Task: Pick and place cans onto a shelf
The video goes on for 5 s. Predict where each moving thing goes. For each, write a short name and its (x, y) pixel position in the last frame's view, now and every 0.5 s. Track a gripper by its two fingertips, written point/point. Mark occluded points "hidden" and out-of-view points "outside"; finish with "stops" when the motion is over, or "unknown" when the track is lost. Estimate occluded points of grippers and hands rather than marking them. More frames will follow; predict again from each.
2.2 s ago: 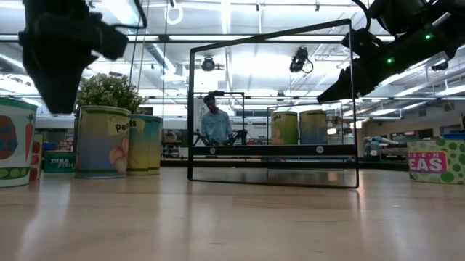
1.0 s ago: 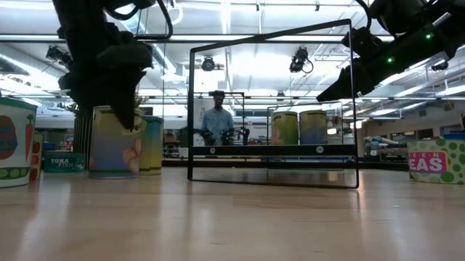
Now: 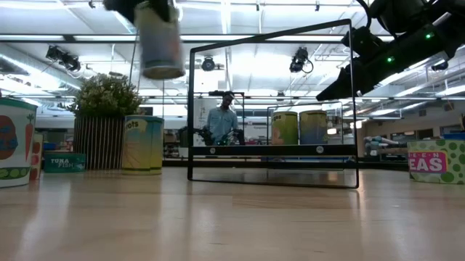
peaches can: (160, 41) (246, 64) (262, 103) (266, 124) (267, 126) (268, 126) (271, 127) (273, 127) stops
robot's left gripper: (153, 38)/(169, 22) (231, 60)/(254, 45) (251, 99)/(272, 92) (256, 119)/(275, 113) (259, 117)/(280, 111) (275, 100)/(291, 98) (258, 86)/(264, 93) (254, 97)/(261, 113) (245, 87)/(251, 100) (181, 83)/(185, 84) (104, 107)/(110, 106)
robot's right gripper: (318, 98)/(323, 94) (320, 96)/(325, 92) (323, 89)/(325, 85) (325, 93)/(327, 89) stops

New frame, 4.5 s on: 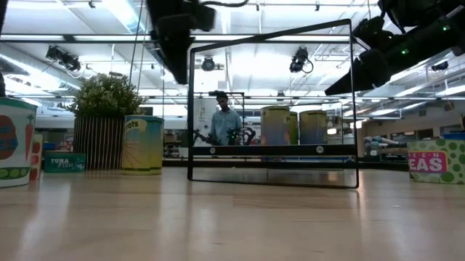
yellow and teal carrots can: (143, 145) (146, 145) (148, 145) (160, 145) (176, 146) (183, 146) stops
robot's left gripper: (181, 83)/(185, 84) (104, 107)/(110, 106) (110, 142)/(119, 146) (135, 139)/(146, 143) (168, 133)/(183, 132) (170, 132)/(181, 133) (165, 136)/(176, 135) (156, 139)/(167, 138) (157, 138)/(170, 137) stops

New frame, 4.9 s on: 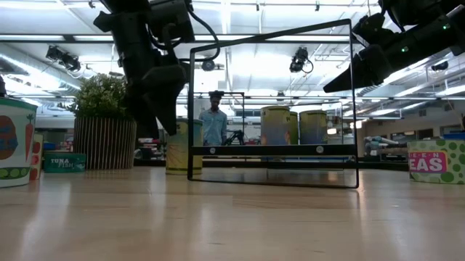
yellow and teal carrots can: (185, 146) (185, 146) (185, 146) (185, 146) (186, 146) (187, 144) (194, 128) (213, 95) (233, 68) (248, 61) (262, 56)
robot's left gripper: (157, 139)/(173, 135) (148, 144)/(163, 145) (156, 151)/(171, 154) (171, 143)/(189, 144) (184, 149)/(201, 152) (191, 144)/(205, 147) (197, 128)/(211, 128) (217, 96)/(230, 92) (233, 67)/(248, 57) (249, 59)/(266, 46) (262, 50)/(279, 33)
robot's right gripper: (325, 89)/(326, 90) (325, 89)/(326, 89) (325, 89)/(326, 89) (324, 88)/(325, 89) (324, 90)/(325, 90) (323, 89)/(324, 89) (324, 90)/(325, 90) (324, 90)/(325, 91) (323, 68)/(321, 70) (323, 62)/(321, 65) (324, 55)/(321, 59)

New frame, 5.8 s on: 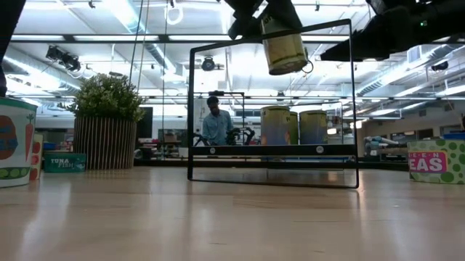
yellow and teal carrots can: (283, 44) (283, 42) (284, 33) (290, 30) (293, 27) (292, 28) (292, 30) (301, 35) (312, 40) (325, 69) (335, 73)
robot's left gripper: (282, 46)/(301, 31) (284, 43)/(300, 32) (290, 34)/(301, 29) (303, 24)/(307, 16) (305, 20)/(308, 13) (302, 24)/(308, 13) (299, 25)/(308, 17) (292, 23)/(307, 18) (294, 6)/outside (292, 6)/outside (269, 51)/(289, 45)
robot's right gripper: (327, 53)/(322, 56) (313, 42)/(310, 46) (300, 38)/(300, 43) (282, 40)/(282, 44) (278, 46)/(277, 48) (278, 47)/(277, 48) (279, 48)/(279, 49) (279, 50)/(280, 51) (301, 61)/(298, 60) (317, 92)/(316, 92) (322, 82)/(322, 86)

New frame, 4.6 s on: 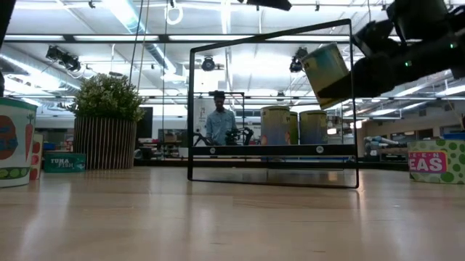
yellow and teal carrots can: (328, 76) (337, 72) (331, 83) (325, 97) (316, 112) (320, 123) stops
robot's left gripper: (290, 9)/outside (271, 54)/(291, 48) (281, 52)/(301, 47) (280, 52)/(299, 48) (279, 55)/(300, 50) (280, 66)/(300, 64) (279, 66)/(300, 64) (280, 66)/(299, 65) (278, 74)/(298, 70) (278, 74)/(297, 71) (269, 84)/(289, 81)
robot's right gripper: (318, 94)/(317, 94) (322, 87)/(322, 91) (316, 98)/(318, 102) (311, 111)/(314, 114) (305, 129)/(309, 129) (302, 138)/(307, 138) (305, 142)/(313, 142) (304, 137)/(311, 136) (302, 129)/(309, 129) (303, 117)/(309, 119) (299, 96)/(302, 98)

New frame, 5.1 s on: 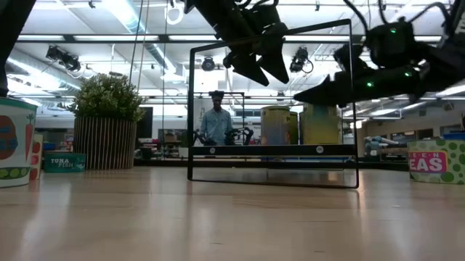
robot's left gripper: (269, 84)/(288, 81) (267, 81)/(286, 78) (263, 84)/(282, 82) (264, 85)/(282, 82) (263, 84)/(281, 83) (244, 104)/(262, 108) (248, 109)/(266, 113) (261, 68)/(279, 64) (227, 4)/outside (22, 6)/outside outside
robot's right gripper: (294, 97)/(297, 98) (297, 92)/(296, 85) (312, 105)/(313, 85) (314, 117)/(319, 94) (308, 112)/(313, 94) (311, 103)/(318, 83) (309, 91)/(318, 73) (309, 82)/(317, 66) (308, 73)/(317, 57) (305, 66)/(313, 51) (304, 64)/(312, 50)

